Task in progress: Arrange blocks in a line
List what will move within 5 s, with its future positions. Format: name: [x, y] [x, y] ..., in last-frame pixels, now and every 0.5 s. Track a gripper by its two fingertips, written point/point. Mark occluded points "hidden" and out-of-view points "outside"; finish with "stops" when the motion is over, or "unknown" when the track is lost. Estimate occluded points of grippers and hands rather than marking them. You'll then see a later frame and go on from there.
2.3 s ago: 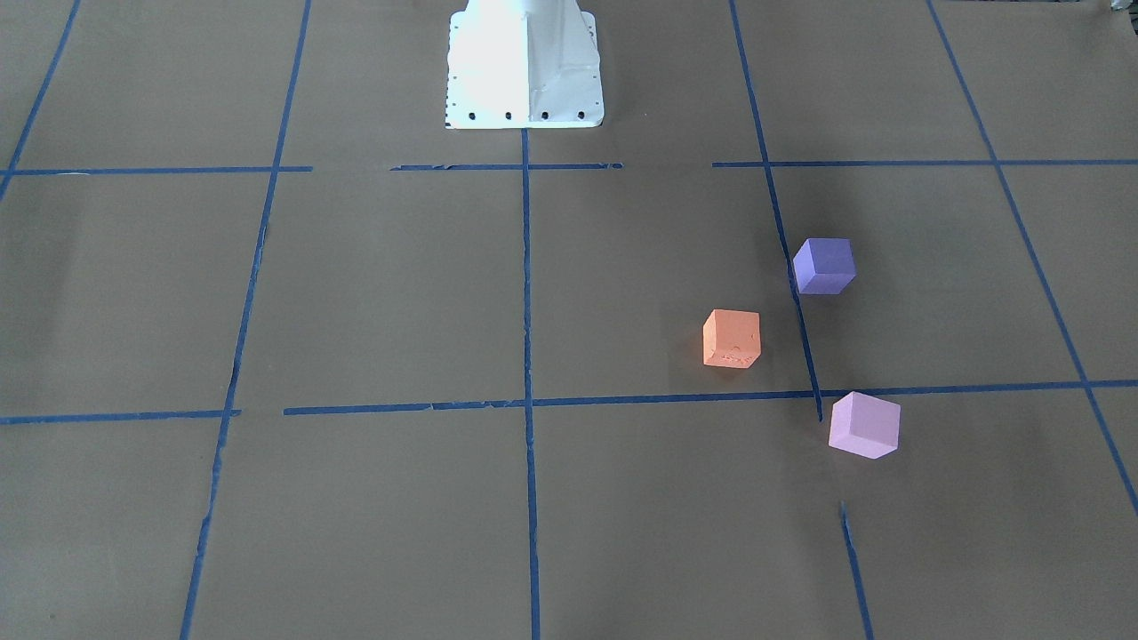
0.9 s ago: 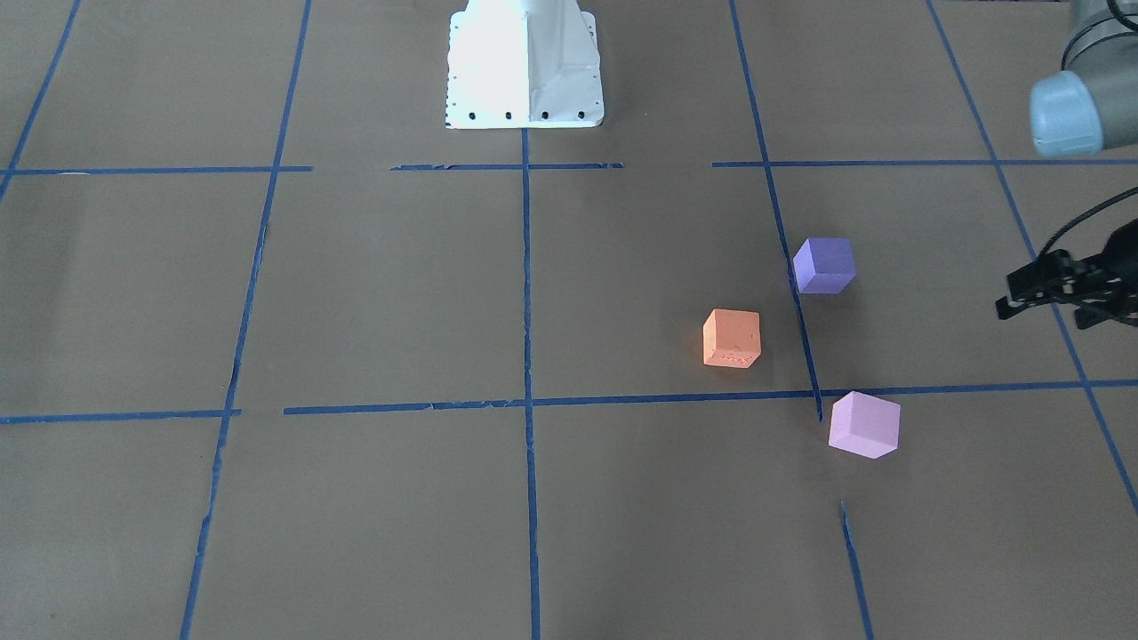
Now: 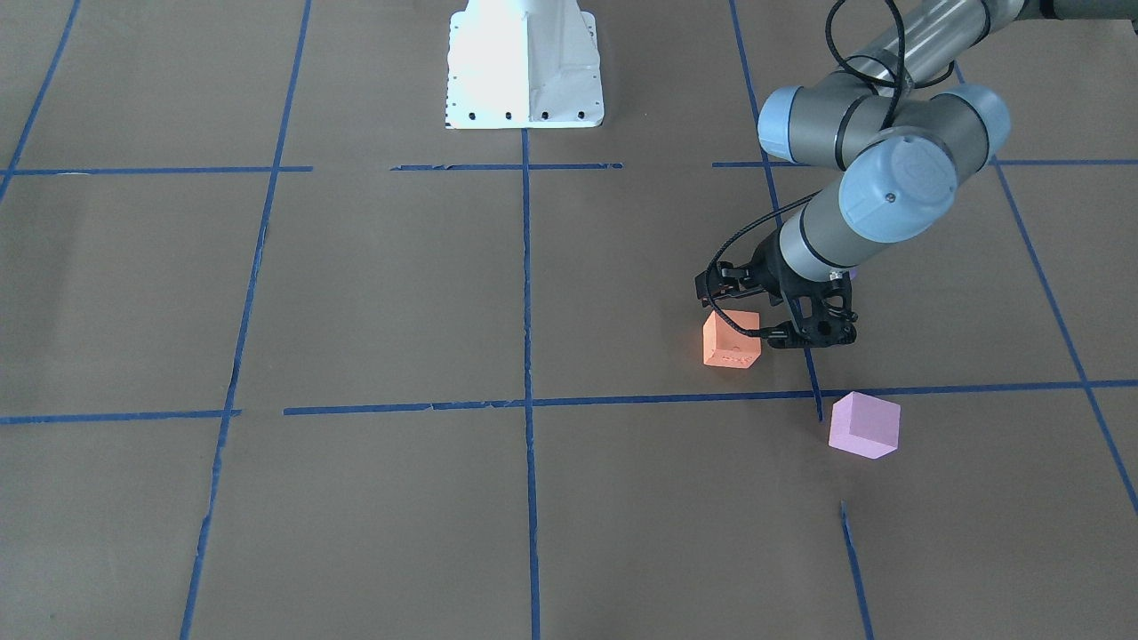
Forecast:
orange cube: [731, 338] [731, 338] [731, 338] [731, 338] [731, 338] [759, 333] [825, 323] [905, 309] [917, 312] [890, 326] [862, 340]
robot's left gripper: [768, 300]/[706, 300] [759, 314]/[698, 317] [765, 330]/[705, 334] [767, 340]/[707, 344] [763, 343]/[704, 345] [751, 343]/[707, 344] [795, 332]/[757, 333] [933, 306]/[887, 305] [968, 314]/[925, 314] [949, 347]/[910, 349] [880, 346]/[844, 347]

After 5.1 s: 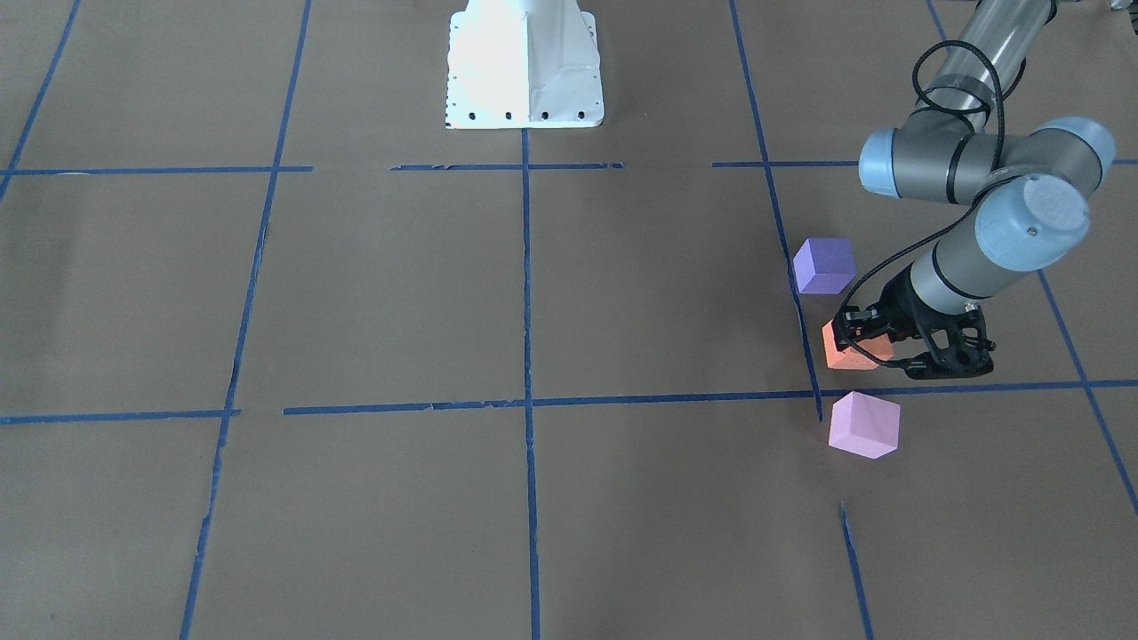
robot's left gripper: [874, 345]/[838, 346] [867, 342]/[832, 343] [867, 343]/[832, 344] [879, 341]/[820, 342] [884, 340]/[823, 339] [1005, 308]/[939, 304] outside/[1133, 260] outside stops

